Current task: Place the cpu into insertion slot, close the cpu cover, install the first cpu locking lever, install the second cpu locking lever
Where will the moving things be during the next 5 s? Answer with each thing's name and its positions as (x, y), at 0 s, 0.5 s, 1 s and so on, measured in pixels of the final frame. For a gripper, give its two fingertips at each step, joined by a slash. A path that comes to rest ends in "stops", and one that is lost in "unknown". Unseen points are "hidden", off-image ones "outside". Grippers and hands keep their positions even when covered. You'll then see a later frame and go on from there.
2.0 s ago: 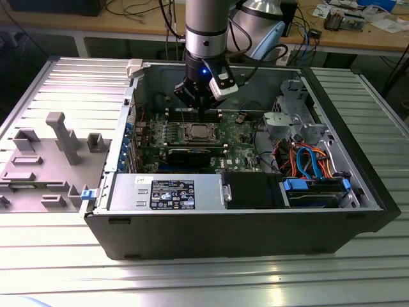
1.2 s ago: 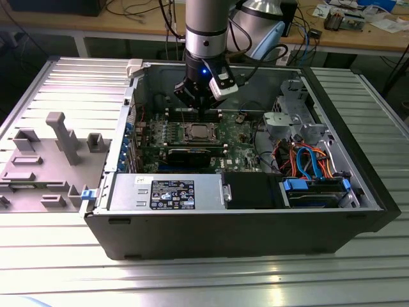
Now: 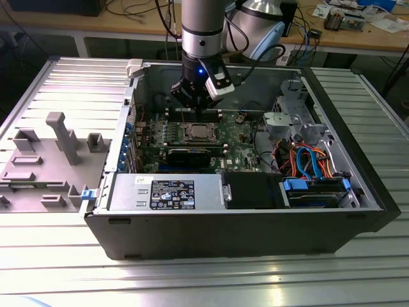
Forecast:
gripper: (198, 119)/(198, 119) (198, 119)/(198, 119) (198, 119)/(198, 119) (198, 119)/(198, 119) (197, 119)/(197, 119) (194, 119)/(193, 119) (191, 119)/(190, 119) (187, 119)/(186, 119) stops

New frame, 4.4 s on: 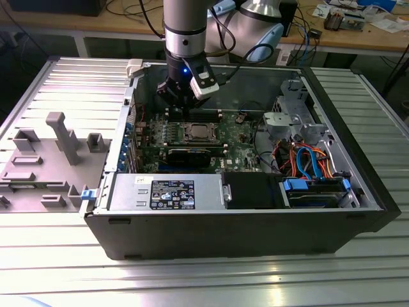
gripper: (186, 119)/(186, 119) (186, 119)/(185, 119) (183, 119)/(183, 119) (181, 119)/(181, 119) (179, 118)/(179, 118) (177, 118)/(177, 118) (176, 117)/(175, 117) (175, 114)/(175, 114) (175, 110)/(175, 110) stops

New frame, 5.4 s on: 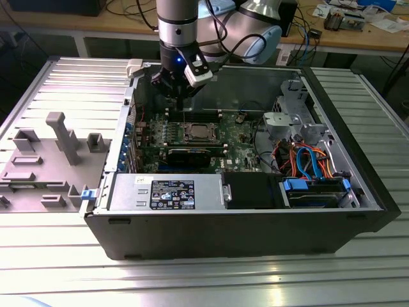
metal CPU locking lever: (184, 113) (190, 115) (197, 118) stops
gripper: (180, 109)/(180, 109) (183, 109)/(183, 109) (185, 109)/(184, 109) (185, 109)/(185, 109) (185, 109)/(185, 109) (185, 109)/(185, 109) (185, 107)/(185, 107) (185, 107)/(185, 107) (186, 107)/(186, 107) (189, 109)/(189, 109) (193, 111)/(193, 111)

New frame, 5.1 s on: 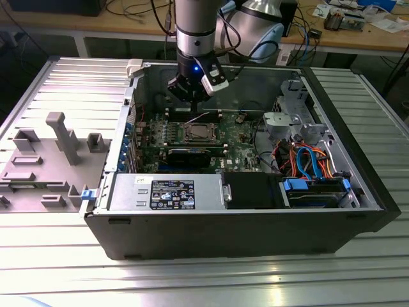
gripper: (194, 111)/(194, 111) (195, 112)/(195, 112) (195, 112)/(195, 112) (195, 112)/(195, 112) (195, 111)/(195, 111) (195, 111)/(195, 111) (195, 111)/(195, 111) (201, 115)/(200, 115) (203, 116)/(203, 116) stops

